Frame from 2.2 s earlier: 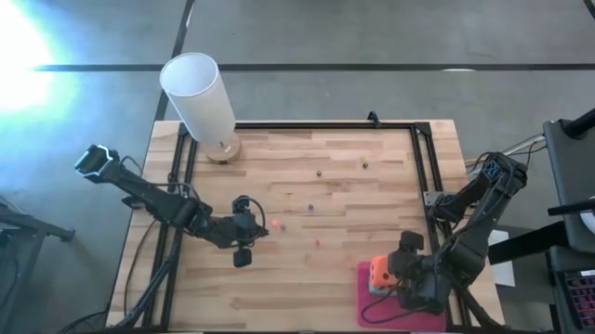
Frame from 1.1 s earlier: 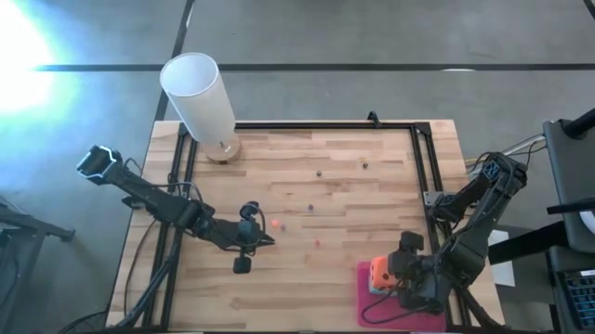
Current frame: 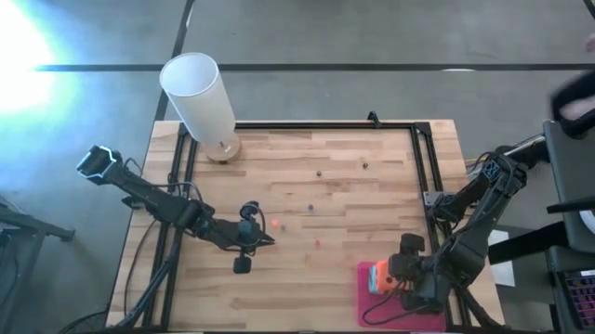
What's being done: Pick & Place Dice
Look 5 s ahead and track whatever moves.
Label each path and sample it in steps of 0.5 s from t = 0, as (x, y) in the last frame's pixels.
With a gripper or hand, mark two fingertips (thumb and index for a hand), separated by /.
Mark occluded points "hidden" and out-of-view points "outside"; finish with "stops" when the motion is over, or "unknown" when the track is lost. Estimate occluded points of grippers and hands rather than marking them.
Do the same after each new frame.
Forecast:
hand on the left: (562, 110)/(565, 117) (485, 67)/(490, 74) (372, 23)/(376, 30) (293, 14)/(298, 20) outside outside outside outside outside outside outside

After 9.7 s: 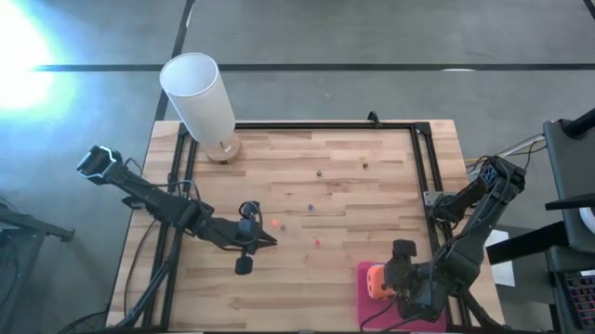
robot's right gripper: (389, 296)/(386, 268) (391, 298)/(388, 269) (391, 298)/(387, 269) (391, 298)/(387, 269) (389, 295)/(386, 266) (386, 292)/(386, 262) (389, 290)/(390, 261) (389, 290)/(388, 260) (368, 279)/(369, 248) (365, 283)/(364, 253) (373, 283)/(372, 254)

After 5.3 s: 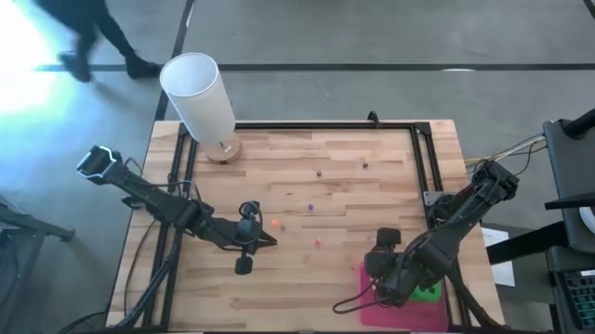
hand on the left: outside outside outside outside (546, 5)/(557, 7) (585, 25)/(591, 31) outside outside outside outside outside
hand on the right: outside outside outside outside (519, 36)/(505, 45) (530, 93)/(513, 97) (559, 136)/(539, 135) (568, 138)/(548, 140) outside outside outside
robot's right gripper: (373, 282)/(373, 253) (368, 277)/(368, 248) (349, 247)/(354, 218) (351, 206)/(361, 181) (353, 193)/(364, 171) (348, 196)/(357, 173) (347, 191)/(356, 170) (356, 177)/(365, 167) (363, 169)/(372, 162) stops

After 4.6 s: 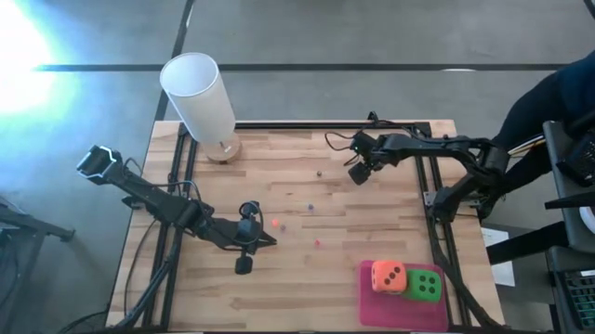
robot's right gripper: (362, 170)/(371, 163) (362, 168)/(369, 162) (363, 168)/(368, 164) (364, 167)/(366, 166) (363, 161)/(364, 160) (354, 173)/(355, 170) (353, 210)/(353, 207) (367, 251)/(365, 248) (381, 272)/(379, 268) (397, 289)/(393, 285) (409, 297)/(404, 294)

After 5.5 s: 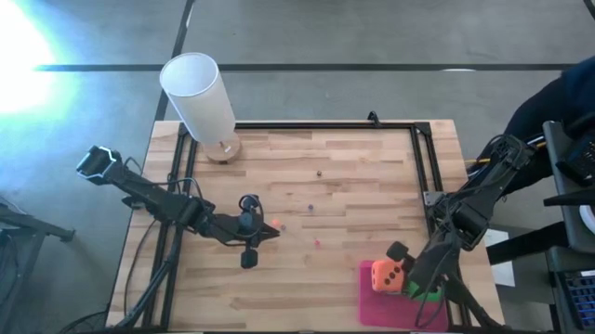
robot's right gripper: (412, 299)/(404, 292) (412, 298)/(404, 292) (412, 296)/(403, 290) (402, 291)/(395, 284) (364, 243)/(360, 236) (352, 203)/(352, 197) (352, 181)/(357, 172) (358, 168)/(366, 163) (357, 162)/(367, 161) (360, 158)/(369, 158) (360, 155)/(369, 156)

